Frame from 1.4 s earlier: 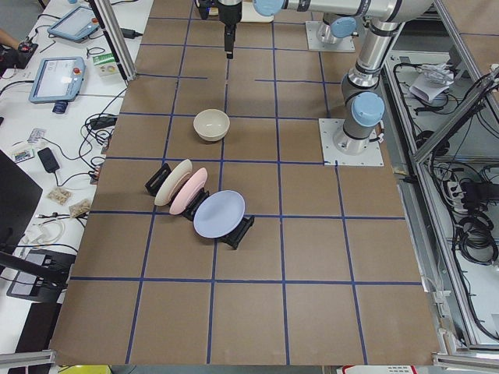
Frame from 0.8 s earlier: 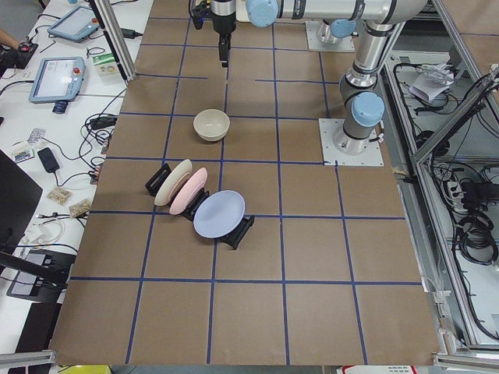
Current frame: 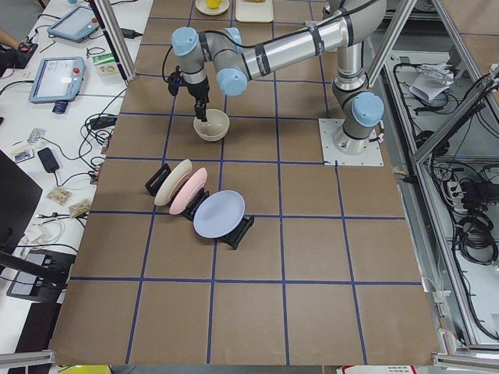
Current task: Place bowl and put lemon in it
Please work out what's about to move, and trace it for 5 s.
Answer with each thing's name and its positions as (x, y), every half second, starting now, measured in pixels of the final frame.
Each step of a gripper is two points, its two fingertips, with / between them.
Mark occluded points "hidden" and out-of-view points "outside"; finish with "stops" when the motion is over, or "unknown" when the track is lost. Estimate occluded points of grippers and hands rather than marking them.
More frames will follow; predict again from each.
cream bowl: (211, 125) (211, 125) (211, 125) (211, 122) (210, 110) (214, 97) (220, 84) (225, 72) stops
yellow lemon: (213, 3) (213, 3) (213, 3) (213, 3) (213, 3) hidden hidden hidden hidden hidden (217, 27)
right gripper: (203, 122)/(204, 117) (205, 130)/(206, 125) (206, 138)/(207, 133) (207, 141)/(208, 137) (207, 128)/(207, 124) (212, 114)/(212, 110) (218, 99)/(218, 96) (223, 86)/(223, 82) (219, 84)/(219, 80) (216, 81)/(216, 77) (229, 66)/(229, 63)
left gripper: outside outside outside outside (213, 4)/(213, 0) outside outside outside outside outside (216, 32)/(218, 26)

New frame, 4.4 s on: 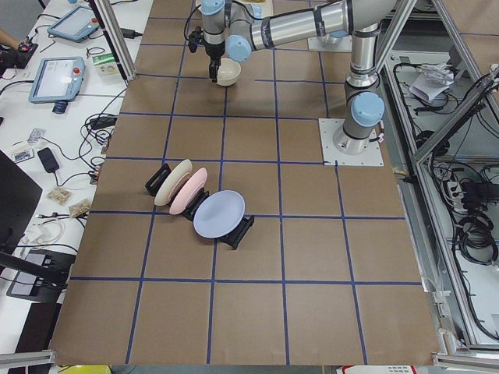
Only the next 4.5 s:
yellow lemon: hidden (217, 27) (217, 45) (218, 57) (221, 63) (223, 68) (224, 71) stops
right gripper: (214, 83)/(214, 79) (228, 68)/(228, 65) (231, 62)/(231, 59) (232, 60)/(232, 57) stops
left gripper: outside (216, 32)/(218, 26) (215, 49)/(217, 43) (216, 61)/(218, 55) (218, 66)/(221, 60) (221, 72)/(223, 65) (222, 74)/(224, 66) (223, 74)/(225, 64) (216, 51)/(218, 42) (209, 27)/(211, 20)

